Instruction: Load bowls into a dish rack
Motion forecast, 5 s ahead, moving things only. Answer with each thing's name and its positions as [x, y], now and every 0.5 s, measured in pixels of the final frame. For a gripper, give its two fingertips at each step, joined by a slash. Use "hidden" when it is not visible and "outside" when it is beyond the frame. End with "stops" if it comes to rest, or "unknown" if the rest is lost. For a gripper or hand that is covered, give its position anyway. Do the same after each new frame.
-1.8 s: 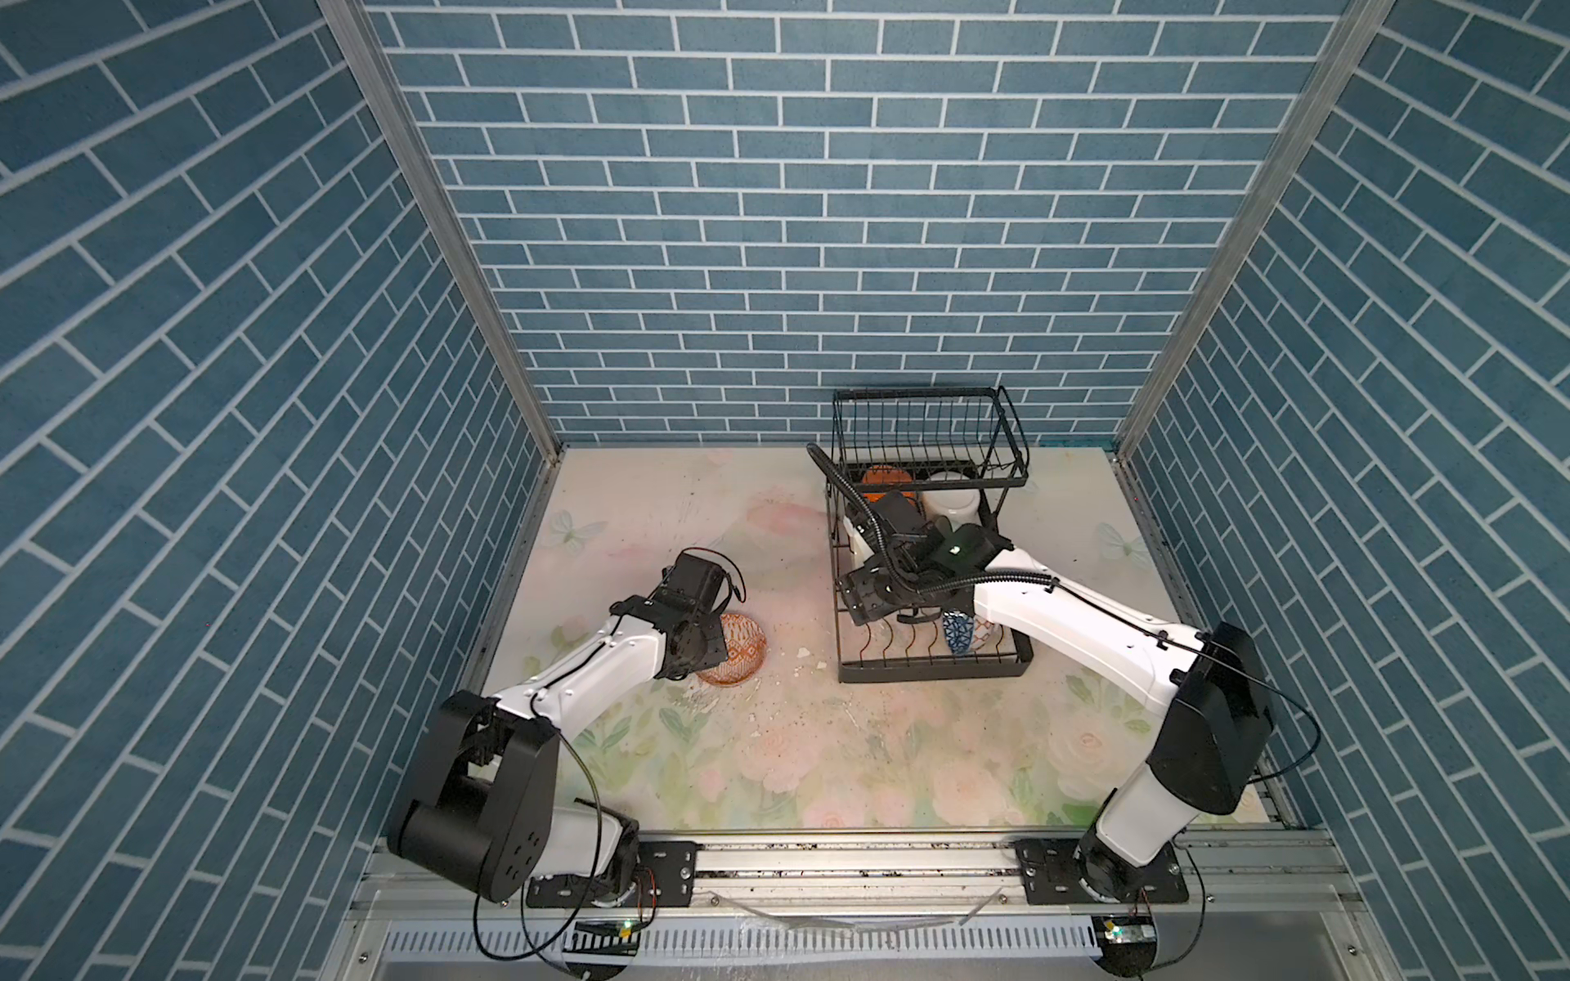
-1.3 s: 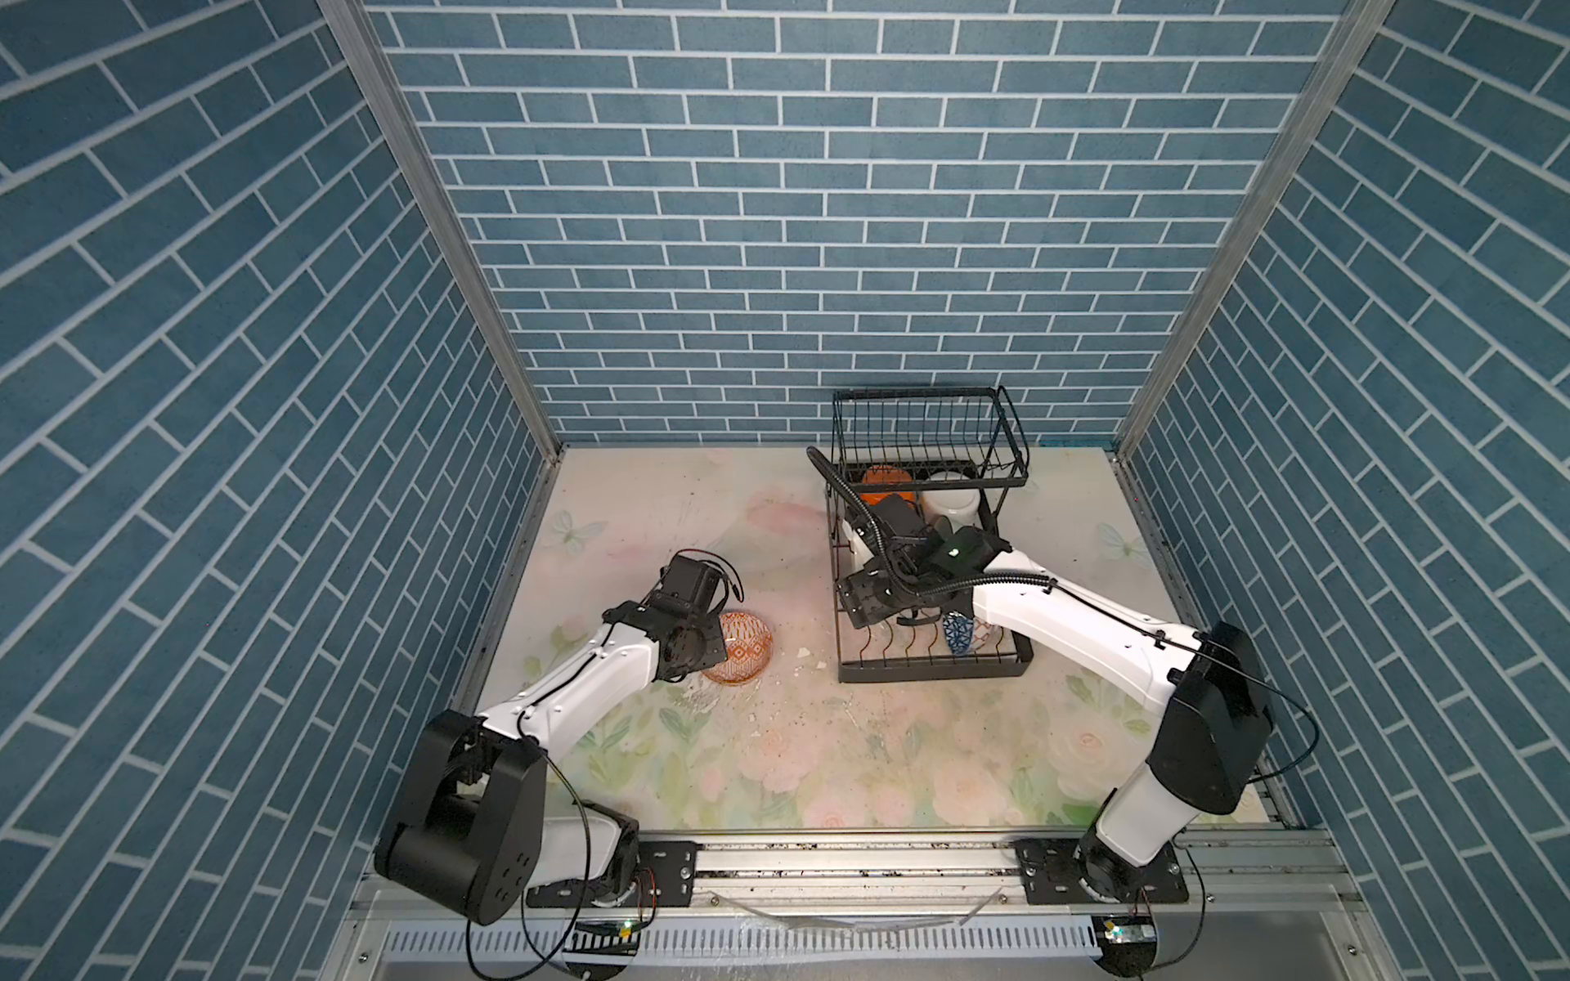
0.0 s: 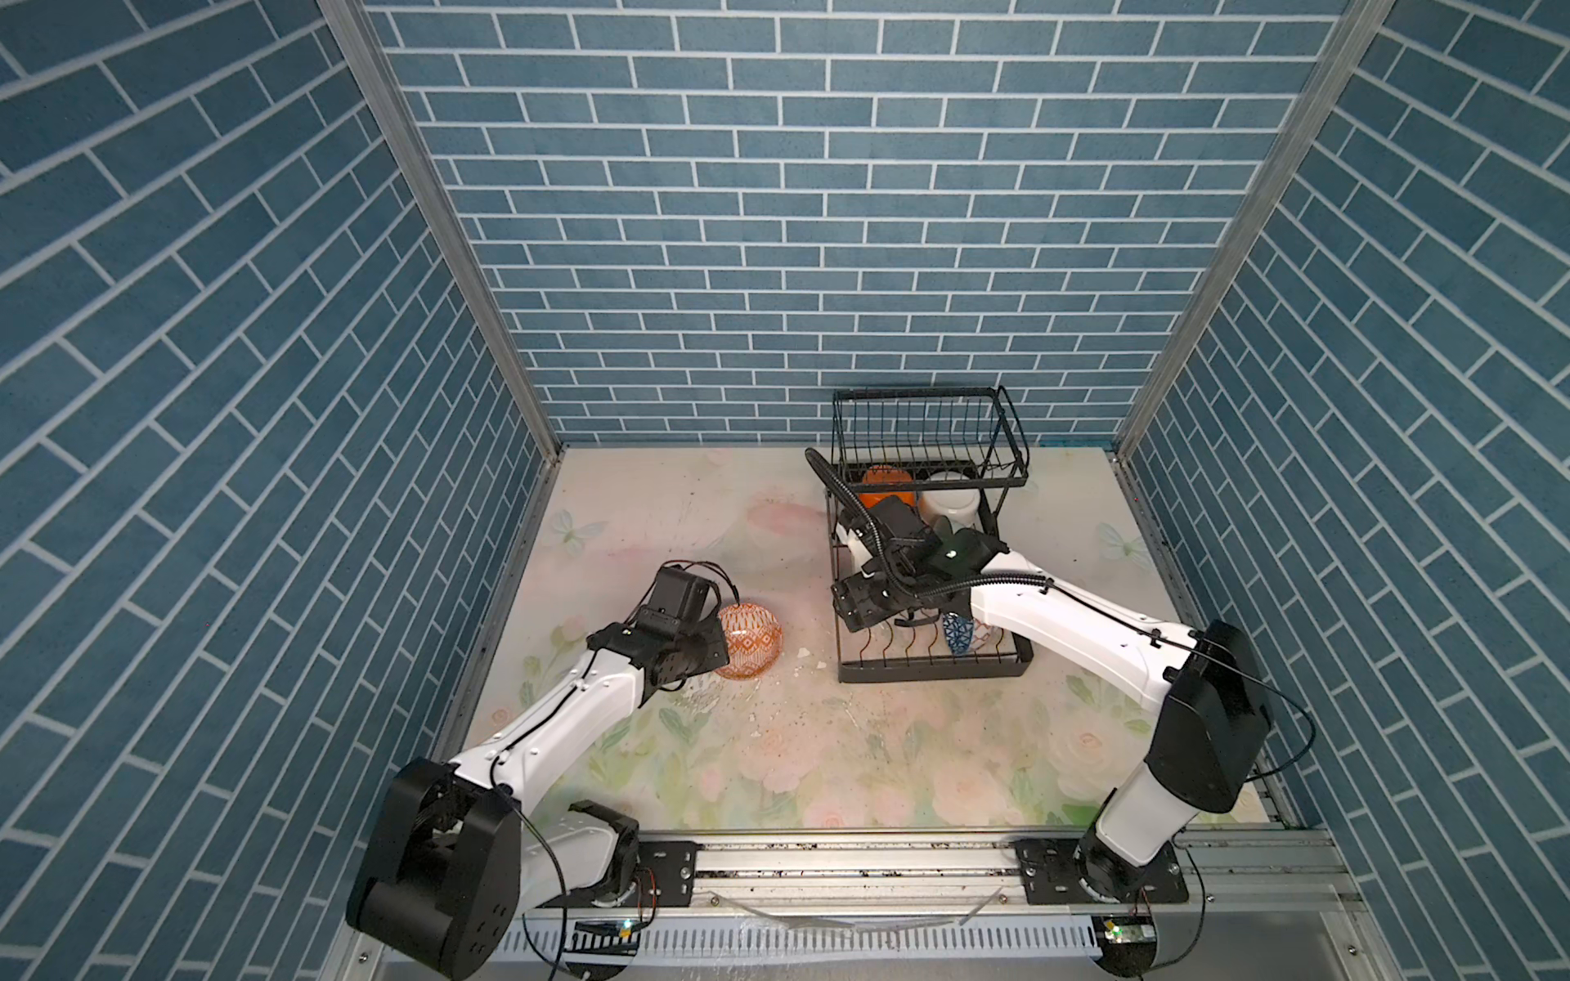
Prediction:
orange patterned bowl: [746, 638] [758, 625] [792, 611] [807, 613] [813, 613] [823, 613] [840, 613] [880, 604] [908, 603] hidden hidden
robot's left gripper: [709, 648]/[713, 647] [723, 633]/[727, 631] [758, 614]/[763, 613] [772, 612]/[776, 612] [778, 613]/[783, 613] [772, 606]/[791, 604] [742, 605]/[803, 597] [725, 608]/[787, 600] [712, 614]/[775, 604] [704, 615]/[766, 603] [691, 619]/[754, 605]
robot's right gripper: [837, 606]/[880, 586] [823, 614]/[860, 596] [816, 613]/[843, 599] [836, 600]/[849, 594] [843, 596]/[845, 595] [851, 596]/[854, 594] [874, 595]/[877, 593] [917, 577]/[920, 576] [952, 569]/[955, 568] stops

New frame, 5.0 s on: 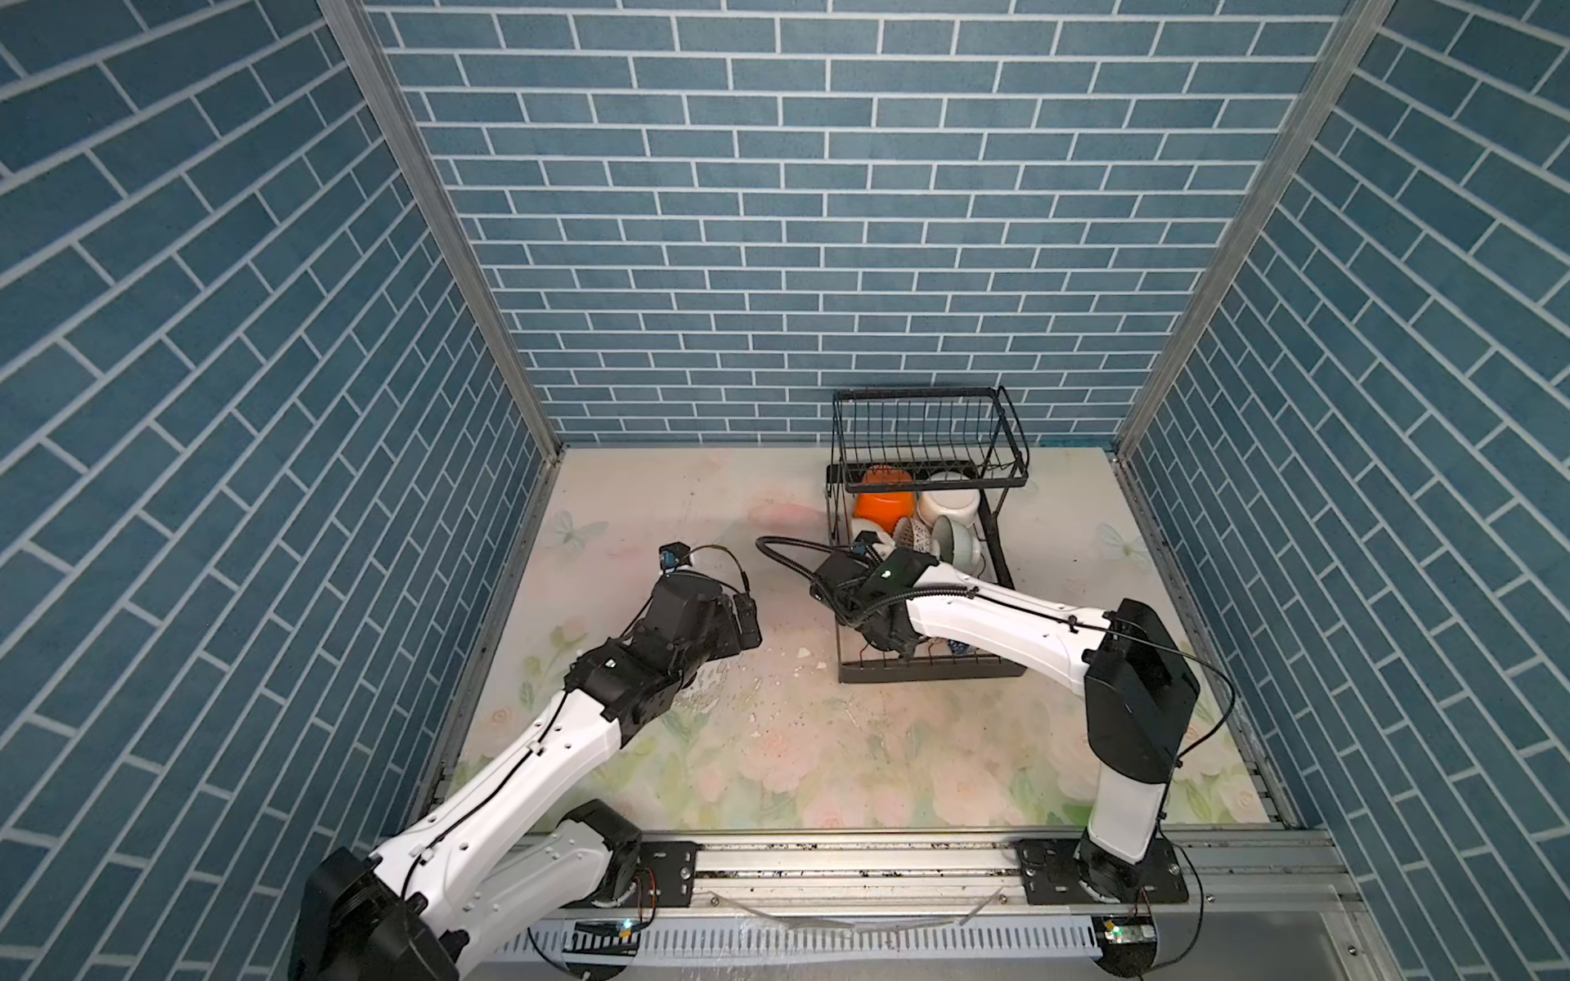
robot's right gripper: [944, 577]/[945, 574] [943, 581]/[944, 579] [940, 588]/[942, 586] [941, 587]/[942, 585] [935, 584]/[936, 582] [922, 584]/[923, 582] [918, 589]/[919, 586] [917, 590]/[918, 588] [906, 596]/[910, 590] stops

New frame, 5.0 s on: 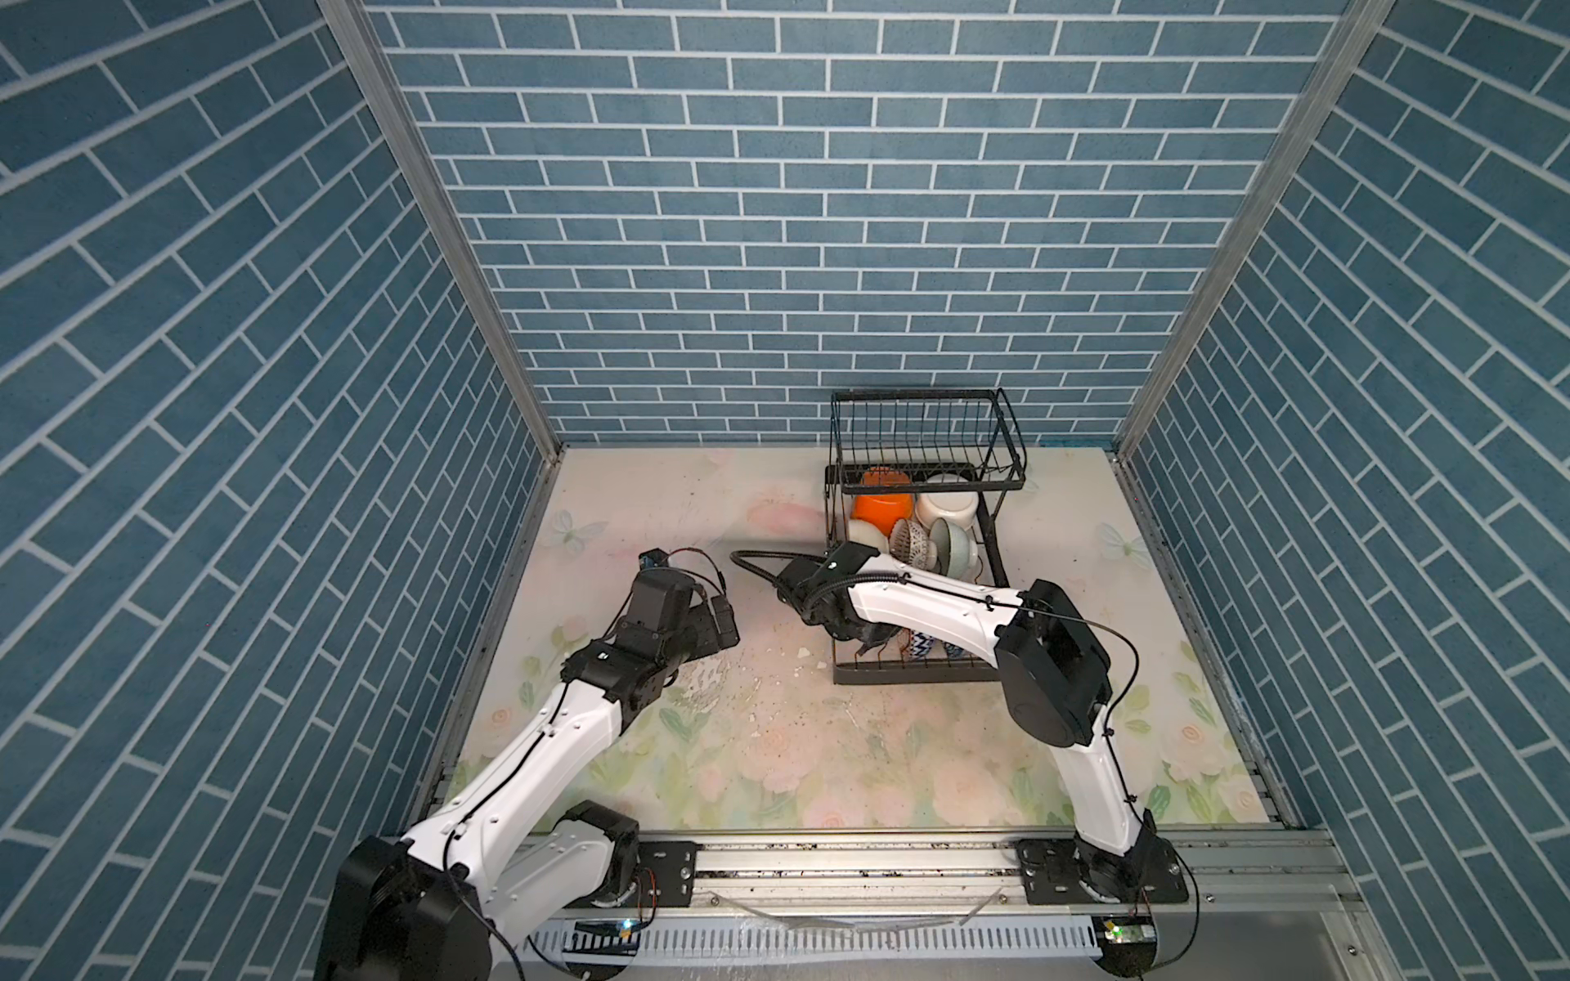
robot's left gripper: [671, 628]/[731, 611] [670, 628]/[730, 610] [669, 629]/[729, 611] [669, 629]/[729, 611] [665, 632]/[726, 615] [617, 610]/[685, 593] [568, 606]/[638, 590] [557, 611]/[625, 595] [567, 604]/[634, 590] [583, 600]/[647, 589] [592, 580]/[654, 571]
robot's right gripper: [906, 604]/[916, 593] [895, 614]/[917, 593] [891, 618]/[924, 593] [894, 613]/[931, 590] [910, 581]/[961, 563] [1005, 584]/[1074, 583] [1073, 573]/[1140, 589] [1084, 580]/[1144, 599] [1066, 589]/[1127, 606] stops

